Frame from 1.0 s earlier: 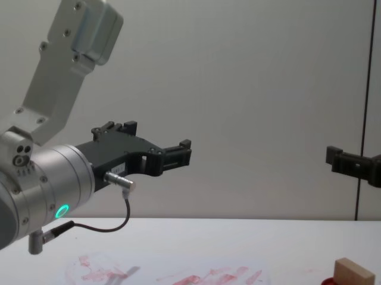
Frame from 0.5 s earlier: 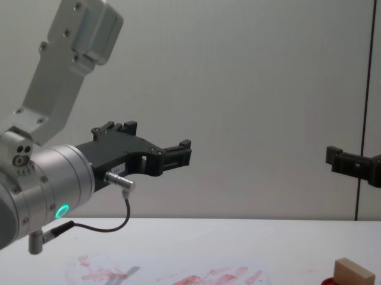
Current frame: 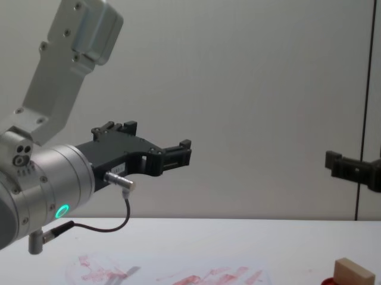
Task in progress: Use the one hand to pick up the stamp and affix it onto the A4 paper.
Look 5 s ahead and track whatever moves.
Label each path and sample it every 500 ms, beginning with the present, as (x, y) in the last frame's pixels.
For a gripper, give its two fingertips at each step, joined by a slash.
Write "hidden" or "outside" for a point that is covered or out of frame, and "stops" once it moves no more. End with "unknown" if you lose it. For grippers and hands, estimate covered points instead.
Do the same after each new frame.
wooden stamp: (354, 278) (354, 278) (354, 278) (354, 278) (354, 278) (355, 277) (342, 261) (295, 234) (252, 239) (238, 260) (232, 277)
robot's right gripper: (326, 161)/(378, 150) (327, 207)/(377, 192) (329, 243)/(378, 226) (324, 264)/(372, 248) (329, 272)/(362, 260) (343, 271)/(355, 266) (334, 251)/(345, 247) (280, 220)/(291, 215) (238, 229)/(249, 225) (226, 254)/(237, 250) (222, 271)/(232, 266)

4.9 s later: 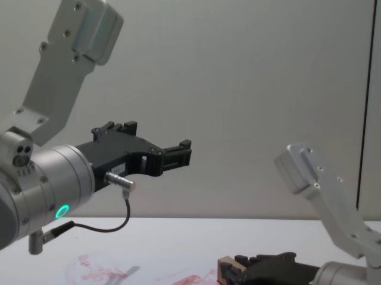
wooden stamp: (233, 277) (230, 280) (233, 264) (249, 246) (288, 224) (323, 219) (341, 242) (344, 261) (344, 270) (344, 276) (344, 277)
robot's right gripper: (222, 269)/(233, 264) (221, 275)/(231, 270) (221, 276)/(231, 271) (233, 218)/(244, 213) (278, 195)/(288, 191) (312, 210)/(323, 207) (328, 233)/(338, 229) (331, 253)/(341, 249) (331, 262)/(341, 258) (322, 270)/(348, 258) (311, 240)/(356, 223)

